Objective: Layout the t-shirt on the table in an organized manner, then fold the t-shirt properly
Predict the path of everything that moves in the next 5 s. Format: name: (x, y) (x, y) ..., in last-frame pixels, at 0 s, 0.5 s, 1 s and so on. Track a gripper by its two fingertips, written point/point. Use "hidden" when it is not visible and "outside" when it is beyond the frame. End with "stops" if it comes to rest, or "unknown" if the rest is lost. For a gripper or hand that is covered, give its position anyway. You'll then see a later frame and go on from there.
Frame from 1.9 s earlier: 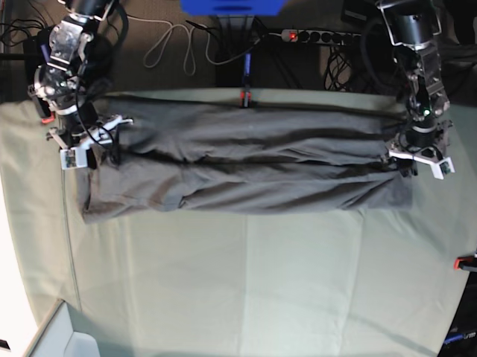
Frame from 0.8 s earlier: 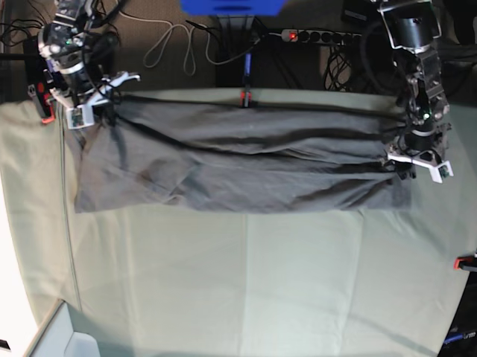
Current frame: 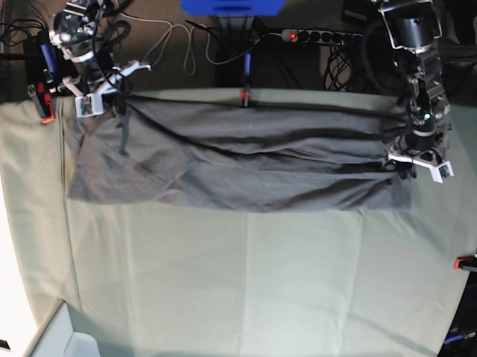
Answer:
grey t-shirt: (236, 156) (236, 156) (236, 156) (236, 156) (221, 156) (200, 155) (195, 155) stops
robot's left gripper: (423, 164)/(403, 174) (436, 169)/(401, 186) (424, 151)/(390, 168) (408, 160)/(398, 165) (404, 180)/(401, 181) (282, 169)/(278, 168) (237, 169)/(234, 167) (230, 175)/(203, 165) (271, 187)/(243, 181) (210, 146)/(185, 133) (223, 165)/(198, 149)
robot's right gripper: (124, 112)/(123, 112) (97, 120)/(72, 124) (121, 139)/(95, 144) (125, 139)/(99, 144) (127, 141)/(101, 145) (127, 139)/(101, 144) (127, 139)/(101, 144) (125, 143)/(100, 147) (91, 162)/(66, 163) (96, 156)/(73, 156) (98, 156)/(76, 156)

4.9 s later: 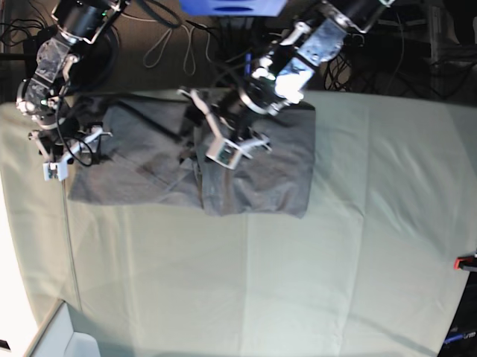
grey t-shirt: (193, 155) (194, 155) (198, 157) (232, 161) (249, 162) (256, 161) stops
robot's left gripper: (207, 156)/(182, 141) (348, 186)/(323, 187) (436, 173)/(417, 185) (457, 162)/(439, 175) (468, 147)/(451, 160) (472, 134)/(455, 148) (472, 135)/(455, 149) (472, 136)/(455, 149) (404, 143)/(384, 153) (327, 130)/(304, 136) (316, 128)/(296, 133)
robot's right gripper: (98, 160)/(76, 160) (106, 150)/(86, 151) (96, 164)/(94, 164) (162, 175)/(159, 177) (279, 172)/(277, 175) (295, 161)/(284, 174) (244, 188)/(217, 207) (289, 101)/(270, 126) (264, 114)/(243, 139) (247, 123)/(225, 146) (247, 125)/(225, 148)

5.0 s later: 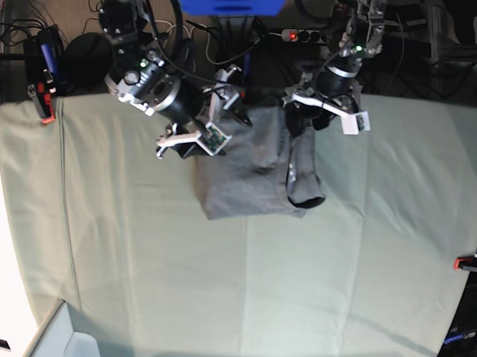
grey t-shirt: (258, 160) (260, 159) (262, 158) (262, 158) (261, 159) (259, 159) (257, 159) (256, 159) (252, 160) (236, 161) (228, 169)
robot's left gripper: (316, 128)/(296, 133) (311, 137)/(309, 137) (323, 138)/(321, 138) (333, 130)/(310, 135) (333, 140)/(309, 144) (309, 144)/(286, 149) (310, 156)/(285, 158) (317, 165)/(284, 175) (290, 163)/(282, 165) (263, 181)/(260, 180) (237, 200)/(235, 196)
robot's right gripper: (247, 125)/(225, 148) (247, 125)/(225, 148) (247, 125)/(225, 148) (247, 152)/(226, 174) (241, 190)/(241, 191) (215, 195)/(214, 196) (194, 193)/(193, 194) (160, 194)/(159, 195) (144, 187)/(143, 188) (119, 194)/(117, 195) (85, 192)/(84, 192)

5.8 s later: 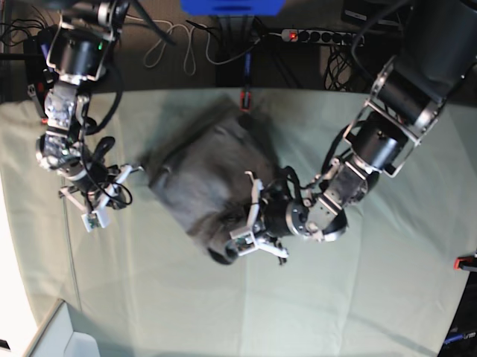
grey t-shirt: (215, 182) (210, 185) (205, 188) (206, 198) stops
robot's left gripper: (232, 225)/(231, 221) (238, 229)/(237, 225) (198, 216)/(197, 212) (202, 253)/(197, 230) (225, 316)/(211, 290) (379, 209)/(355, 203) (373, 180)/(348, 178) (293, 218)/(280, 215) (251, 161)/(251, 161) (287, 158)/(286, 158) (342, 56)/(342, 56)
robot's right gripper: (123, 204)/(122, 204) (170, 186)/(169, 186) (101, 177)/(100, 177) (89, 161)/(88, 161) (86, 170)/(85, 170) (151, 212)/(150, 213) (146, 146)/(145, 146) (111, 154)/(110, 154) (103, 152)/(101, 152) (94, 135)/(93, 136) (105, 49)/(104, 49)

